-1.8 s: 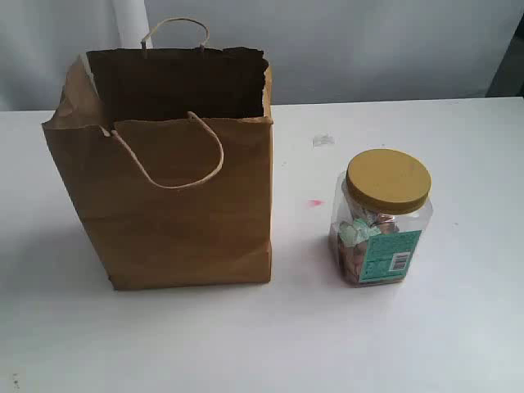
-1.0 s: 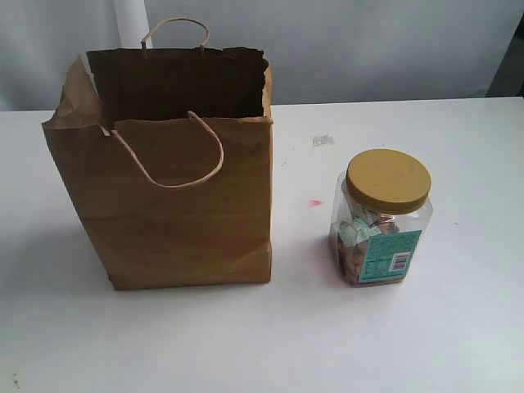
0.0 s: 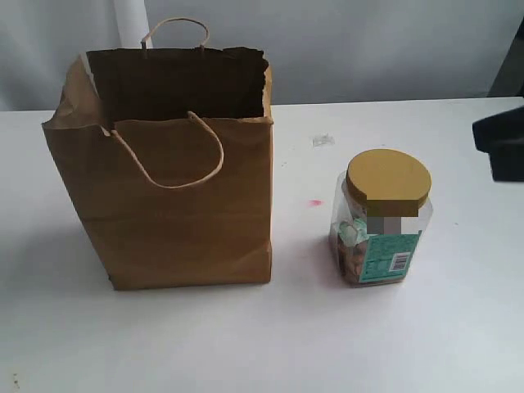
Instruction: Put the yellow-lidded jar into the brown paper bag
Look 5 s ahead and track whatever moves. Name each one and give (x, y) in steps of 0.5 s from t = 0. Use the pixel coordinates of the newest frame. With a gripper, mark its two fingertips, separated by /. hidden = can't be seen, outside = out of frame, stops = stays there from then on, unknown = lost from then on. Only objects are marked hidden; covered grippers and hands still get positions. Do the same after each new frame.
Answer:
yellow-lidded clear jar: (382, 217) (382, 217) (382, 217) (382, 217) (382, 217) (382, 217) (382, 217) (383, 218) (390, 202) (402, 98) (363, 15)
robot's right gripper: (491, 125)/(491, 125) (422, 125)/(422, 125) (393, 143)/(426, 136) (357, 140)/(451, 122) (343, 150)/(432, 137) (344, 162)/(429, 147) (342, 178)/(424, 162) (343, 188)/(425, 176) (349, 190)/(426, 180) (361, 66)/(452, 55) outside

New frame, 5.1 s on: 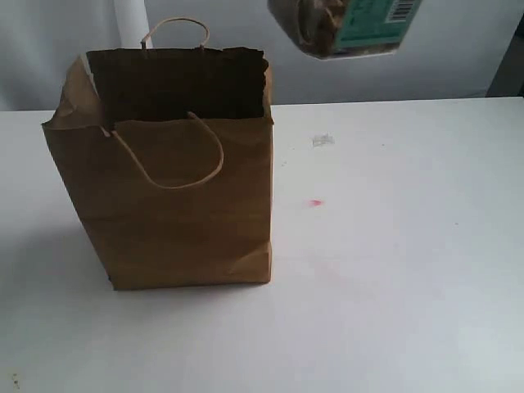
yellow-lidded clear jar: (352, 4) (136, 29) (197, 67) (199, 124) hidden hidden hidden hidden hidden hidden hidden
robot's right gripper: outside outside (140, 9)/outside (149, 86)/(228, 74) (154, 127)/(228, 112) (151, 169)/(221, 153) (152, 170)/(221, 154) (152, 173)/(221, 154) (148, 163)/(222, 143) (172, 57)/(206, 52) (249, 37)/(249, 37)

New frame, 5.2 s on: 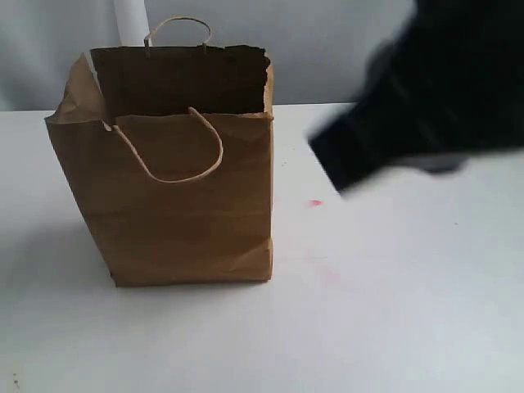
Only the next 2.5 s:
robot's right gripper: (349, 145)/(349, 145) (437, 337)/(437, 337) outside outside outside outside

